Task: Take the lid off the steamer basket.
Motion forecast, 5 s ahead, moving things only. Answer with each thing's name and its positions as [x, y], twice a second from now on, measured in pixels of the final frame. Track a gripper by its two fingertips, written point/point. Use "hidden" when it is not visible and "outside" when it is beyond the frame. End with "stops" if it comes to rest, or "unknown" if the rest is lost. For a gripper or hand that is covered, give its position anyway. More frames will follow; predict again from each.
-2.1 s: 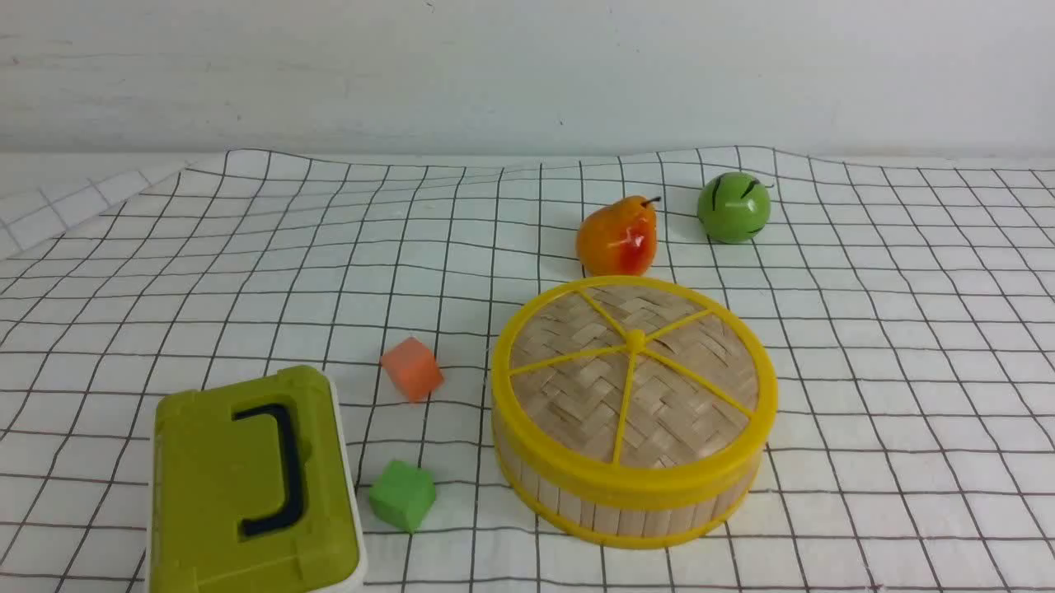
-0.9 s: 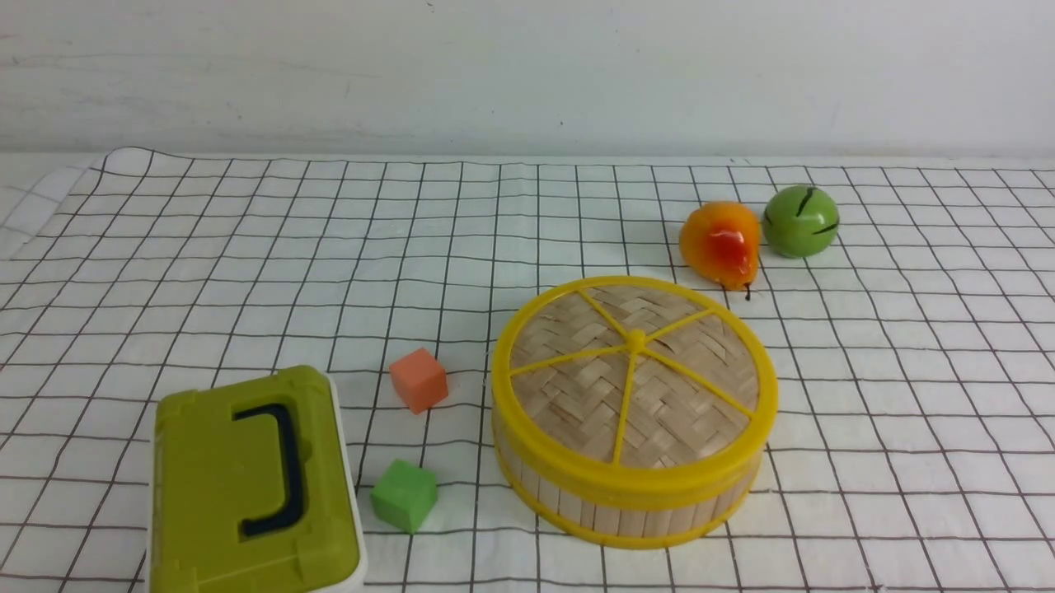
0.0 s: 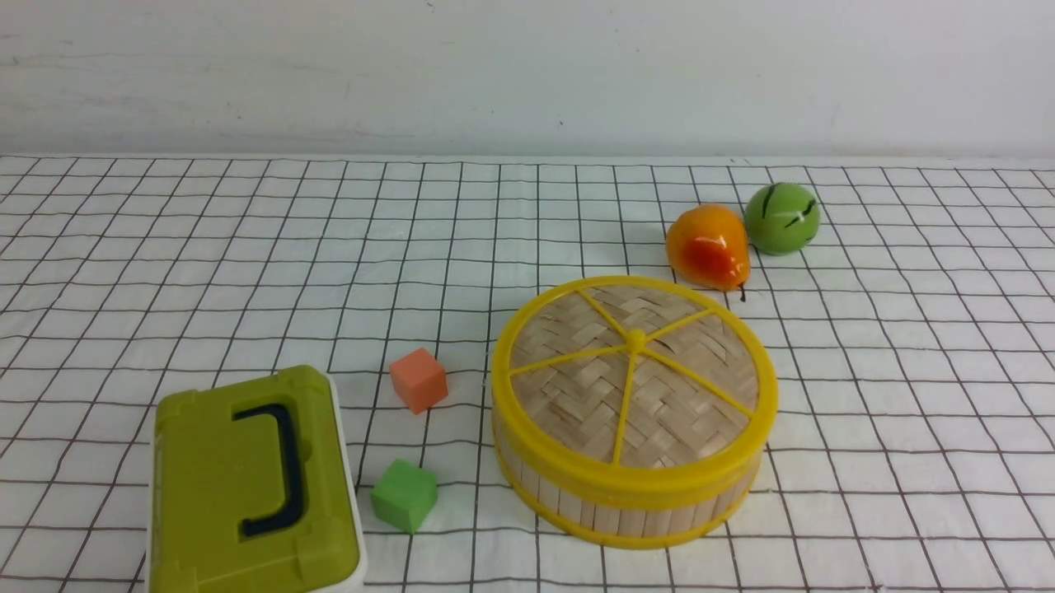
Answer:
yellow-rimmed woven bamboo steamer lid: [635, 385] [635, 385] [635, 385] [635, 385] [635, 385] [635, 385] [635, 382] [660, 322] [799, 282] [869, 375] [919, 443]
green toy watermelon: [781, 217] [753, 210] [725, 199] [698, 188] [711, 196] hidden [742, 211] [743, 211] hidden hidden [740, 211]
robot's right gripper: outside outside outside [955, 380]/[955, 379] [784, 339]/[791, 333] [636, 331]/[673, 307] [612, 348]/[641, 332] [638, 281]/[651, 274] [928, 154]/[947, 146] [982, 333]/[1001, 331] [912, 394]/[934, 393]

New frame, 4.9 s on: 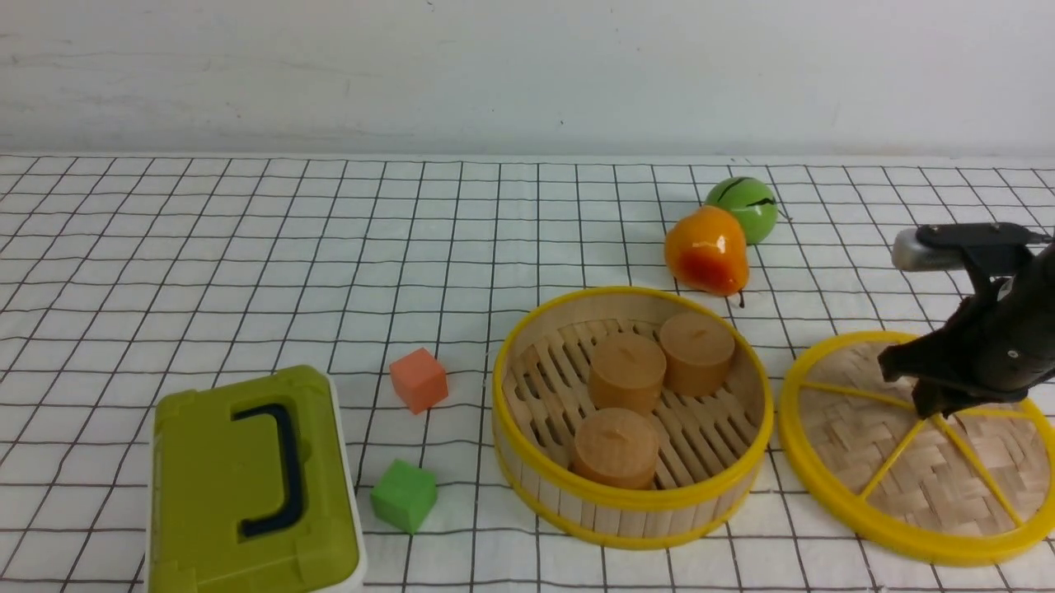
robot's right gripper: [919, 389]/[935, 389] [917, 321]/[968, 323] outside outside outside outside outside outside stops

